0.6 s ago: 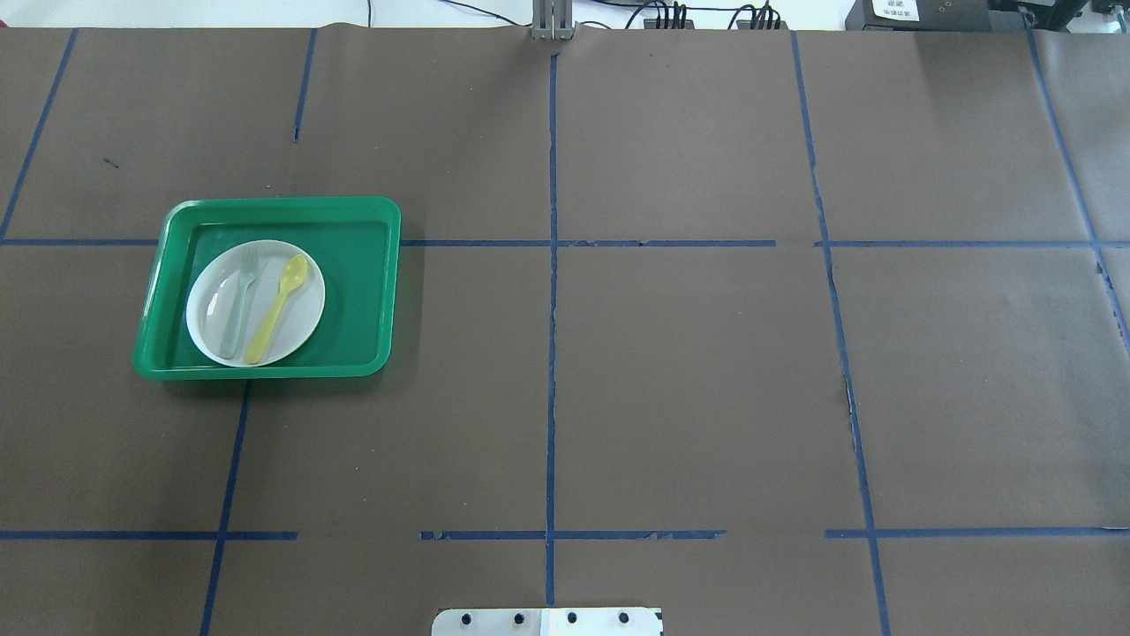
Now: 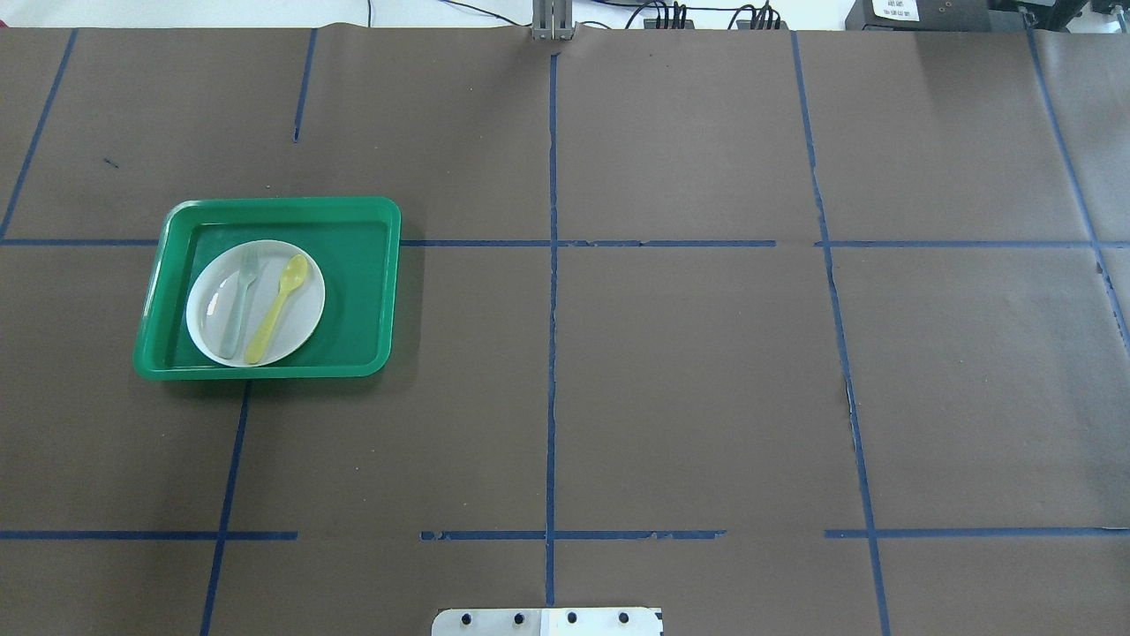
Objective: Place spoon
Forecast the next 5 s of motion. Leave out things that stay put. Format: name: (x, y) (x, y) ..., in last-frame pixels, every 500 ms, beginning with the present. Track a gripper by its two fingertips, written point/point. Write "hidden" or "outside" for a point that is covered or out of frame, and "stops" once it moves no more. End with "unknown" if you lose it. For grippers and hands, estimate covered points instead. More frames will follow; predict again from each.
robot's left gripper: outside outside outside/(10, 223) (128, 224)/(189, 243) (216, 269)/(271, 286) (251, 291)/(284, 303) (260, 296)/(290, 307) (260, 299)/(288, 309) (269, 304)/(290, 312) (280, 308)/(294, 313) (273, 299)/(283, 301)

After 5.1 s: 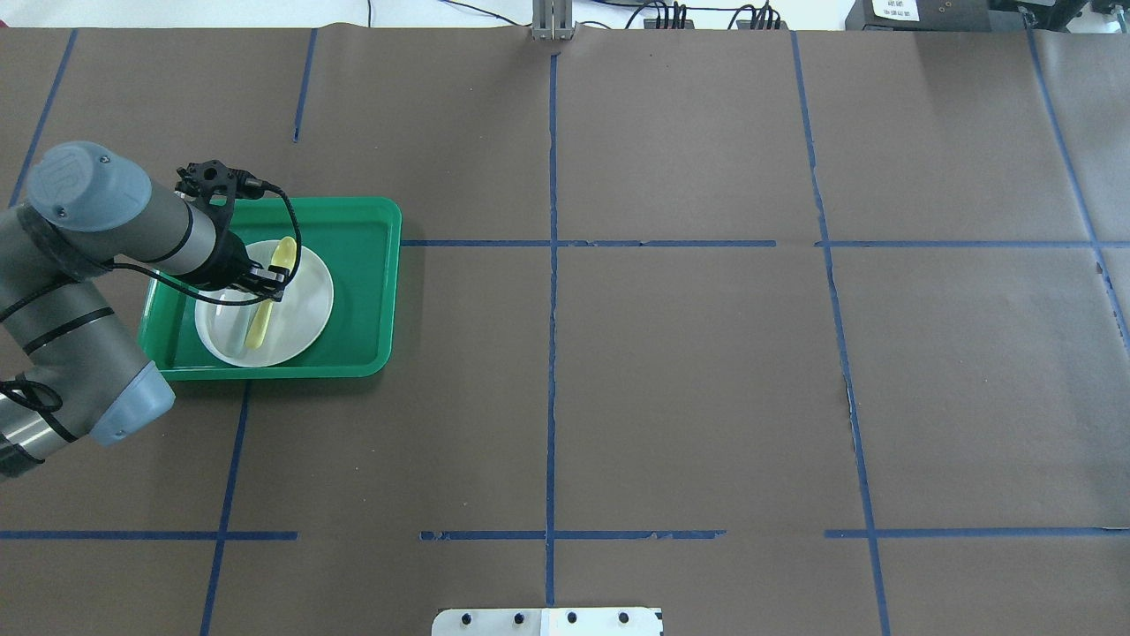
yellow plastic spoon: (270, 291) (316, 275) (345, 280) (356, 291) stops
robot's left gripper: (271, 292)/(281, 293) (308, 269)/(319, 268) (344, 284)/(355, 283) (347, 291)/(360, 290) (344, 288)/(368, 286) (294, 254)/(355, 248) (121, 229)/(186, 240) outside outside outside outside

